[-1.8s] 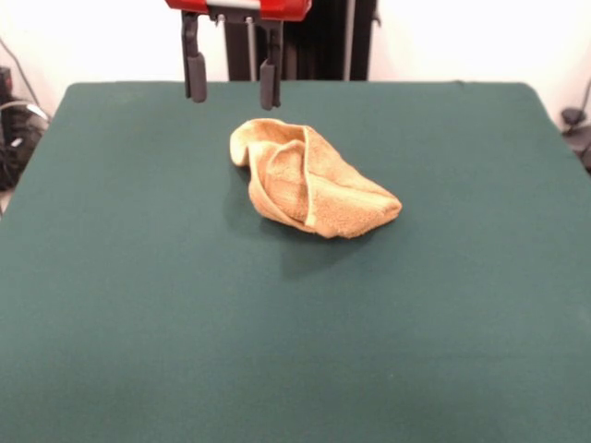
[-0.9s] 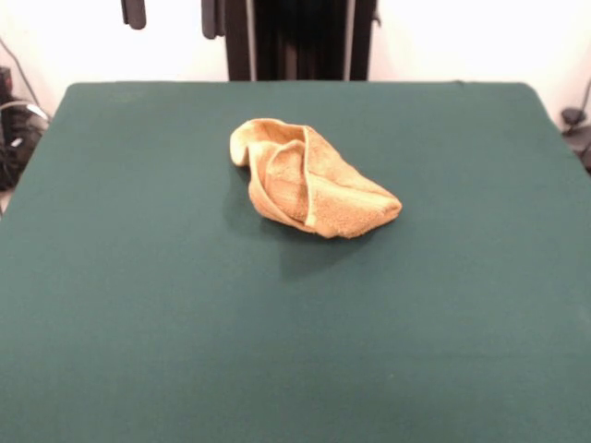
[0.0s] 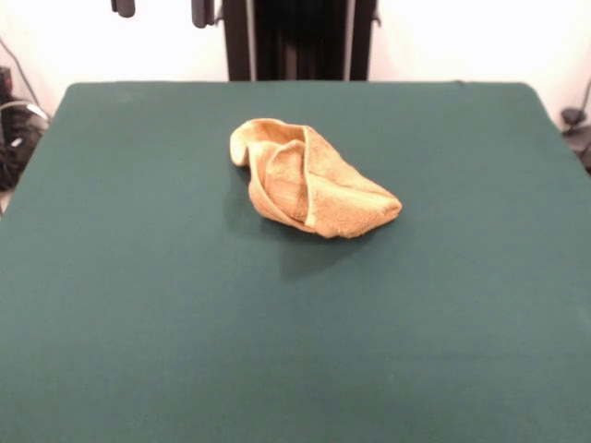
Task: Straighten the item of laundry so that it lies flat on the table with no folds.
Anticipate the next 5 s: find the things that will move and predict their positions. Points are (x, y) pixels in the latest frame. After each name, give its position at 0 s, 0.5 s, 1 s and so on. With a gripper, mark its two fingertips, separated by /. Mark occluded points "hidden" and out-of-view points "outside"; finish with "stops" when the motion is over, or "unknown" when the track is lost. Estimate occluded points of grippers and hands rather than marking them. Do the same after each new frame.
gripper: (207, 11)/(150, 3) (198, 11)/(141, 3) (194, 11)/(137, 3) (195, 14)/(138, 6) (198, 19)/(143, 11) (204, 26)/(150, 19) (206, 57)/(154, 49) (213, 74)/(163, 67) (212, 75)/(162, 68) (213, 83)/(164, 76) (219, 100)/(172, 94)

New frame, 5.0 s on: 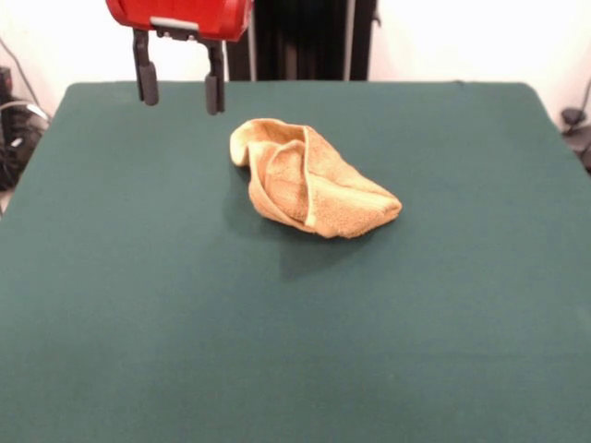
gripper: (219, 100)/(172, 94) (220, 107)/(172, 100) (223, 156)/(177, 150) (249, 180)/(204, 175) (272, 179)/(226, 175) (281, 179)/(234, 175) (297, 181)/(248, 177) (319, 182)/(270, 179) (326, 191)/(278, 188) (327, 197)/(280, 195) (340, 197)/(293, 195)

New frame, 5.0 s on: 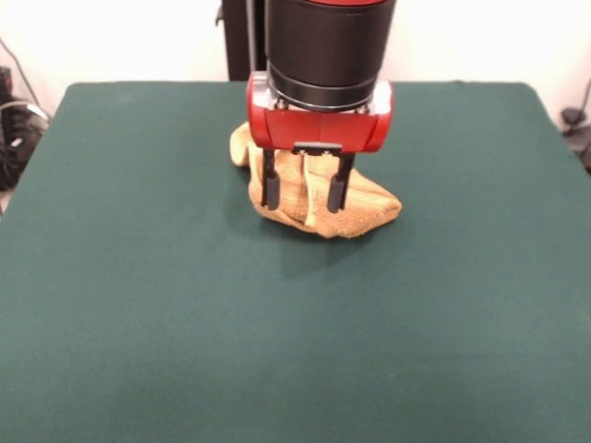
gripper: (340, 197)/(293, 195) (364, 198)/(316, 196) (367, 197)/(319, 196) (364, 197)/(316, 196) (353, 189)/(303, 187) (342, 187)/(290, 185) stops

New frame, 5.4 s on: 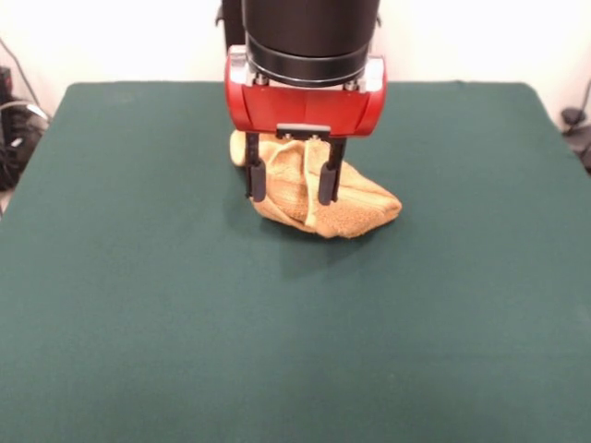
gripper: (332, 188)/(280, 186) (317, 192)/(266, 189) (319, 200)/(270, 198) (314, 199)/(265, 196) (225, 172)/(176, 167) (154, 147)/(105, 139) (183, 144)/(131, 137) (232, 146)/(179, 141) (239, 147)/(186, 141) (267, 147)/(214, 143) (293, 147)/(239, 144)

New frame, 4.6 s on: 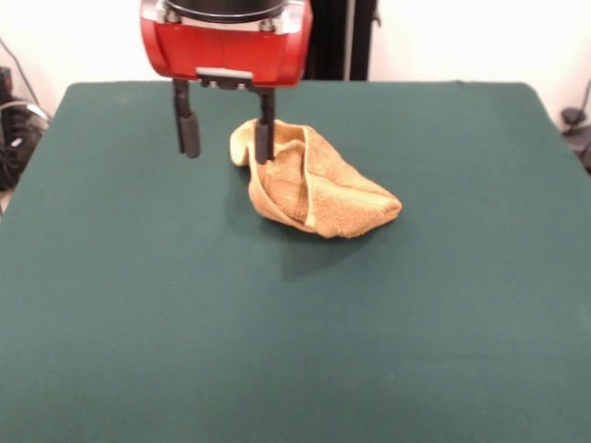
gripper: (270, 147)/(216, 143) (293, 147)/(239, 144) (294, 147)/(241, 144) (309, 147)/(255, 143) (329, 146)/(275, 143) (337, 146)/(283, 143) (342, 145)/(288, 143) (366, 145)/(312, 143) (371, 144)/(317, 143) stops

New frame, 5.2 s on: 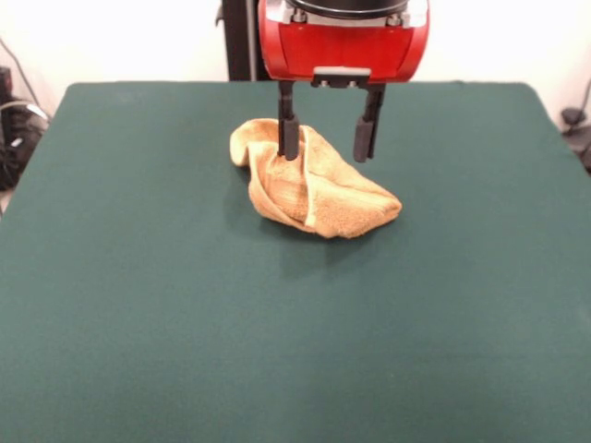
gripper: (368, 144)/(314, 142) (350, 144)/(295, 143) (348, 144)/(294, 143) (348, 144)/(294, 143) (348, 148)/(294, 146) (346, 151)/(292, 149) (343, 162)/(289, 159) (342, 180)/(291, 178) (342, 188)/(293, 186) (339, 193)/(290, 191) (334, 202)/(284, 200)

